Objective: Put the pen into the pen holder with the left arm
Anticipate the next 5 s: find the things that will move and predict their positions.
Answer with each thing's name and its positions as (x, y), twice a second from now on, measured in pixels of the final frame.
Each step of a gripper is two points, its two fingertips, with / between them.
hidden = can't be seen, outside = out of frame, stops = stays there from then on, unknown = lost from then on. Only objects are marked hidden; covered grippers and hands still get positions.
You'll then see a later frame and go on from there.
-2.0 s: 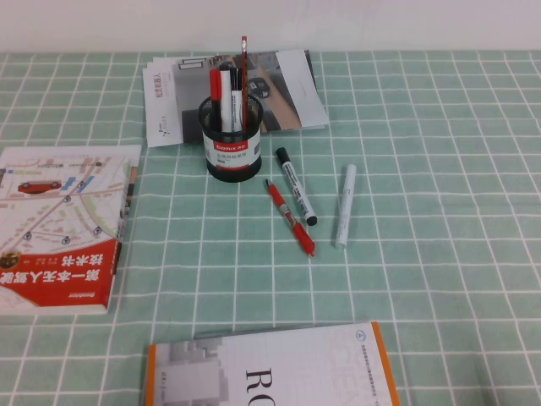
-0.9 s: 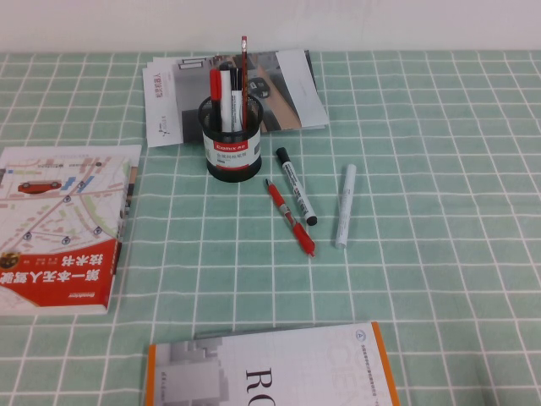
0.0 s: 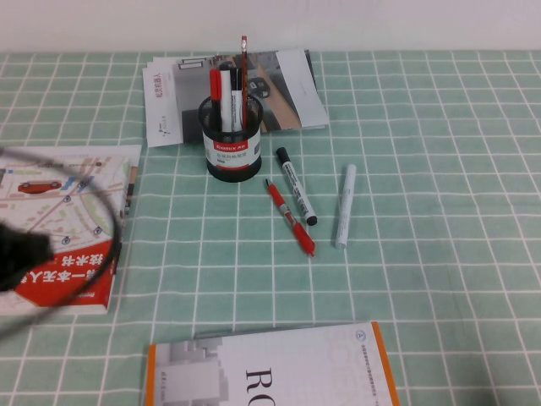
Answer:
red pen: (290, 217) (290, 217) (290, 217) (290, 217) (284, 219) (277, 222) (273, 222) (287, 189) (320, 112) (243, 53) (229, 62)
robot's left gripper: (46, 250)/(46, 250) (216, 182)/(216, 182) (290, 210)/(292, 210) (294, 209)/(321, 208) (282, 218)/(309, 218) (278, 225)/(303, 226) (277, 227)/(288, 230) (284, 204)/(290, 206) (332, 117)/(339, 119) (240, 44)/(247, 45) (227, 68)/(233, 69)

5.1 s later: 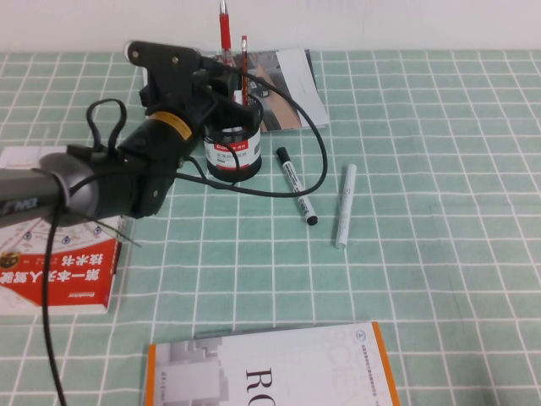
red pen: (228, 64) (234, 83) (240, 102) (246, 121) stops
robot's left gripper: (229, 69)/(235, 70) (239, 79)/(244, 80) (241, 98)/(247, 99) (231, 99)/(256, 104) (227, 69)/(229, 69) (130, 135)/(130, 135) (104, 230)/(105, 230) (35, 269)/(35, 269) outside (0, 386)/(0, 386) (0, 388)/(0, 388)

